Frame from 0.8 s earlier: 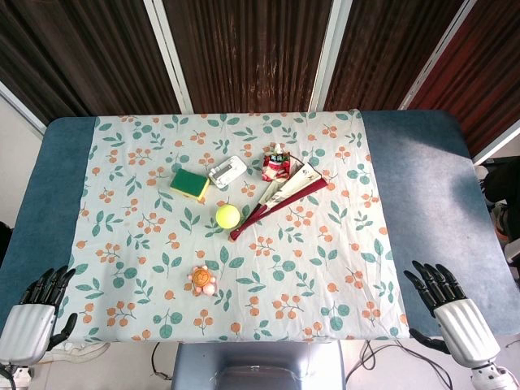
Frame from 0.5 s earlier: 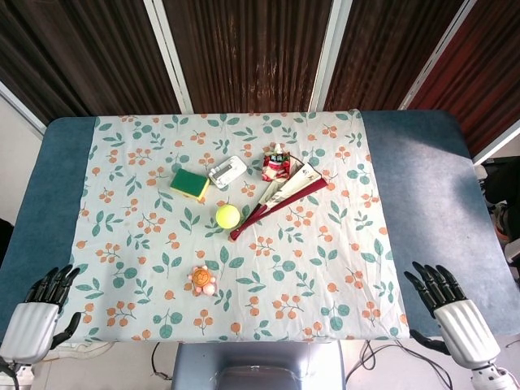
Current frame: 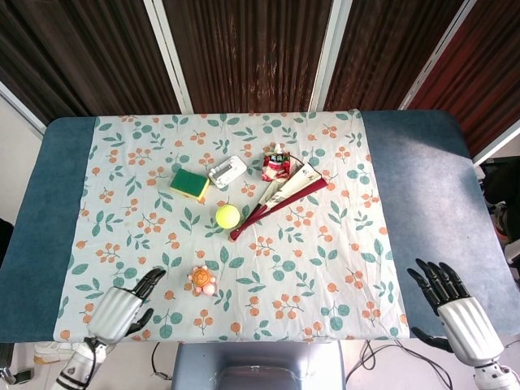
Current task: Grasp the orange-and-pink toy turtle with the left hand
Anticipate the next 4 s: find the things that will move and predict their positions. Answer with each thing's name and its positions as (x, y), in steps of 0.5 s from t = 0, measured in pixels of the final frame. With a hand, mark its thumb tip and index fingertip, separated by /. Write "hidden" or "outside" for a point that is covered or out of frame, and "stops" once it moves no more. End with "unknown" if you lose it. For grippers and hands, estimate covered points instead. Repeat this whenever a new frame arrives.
left robot hand: (151, 310)/(165, 271) (189, 298)/(207, 267) (194, 293)/(208, 271) (195, 290)/(204, 270) (195, 287)/(203, 268) (195, 289)/(206, 266) (199, 290)/(206, 274) (197, 286)/(204, 268) (195, 290)/(210, 257)
right robot hand: (413, 329)/(409, 270) (420, 327)/(420, 266) stops

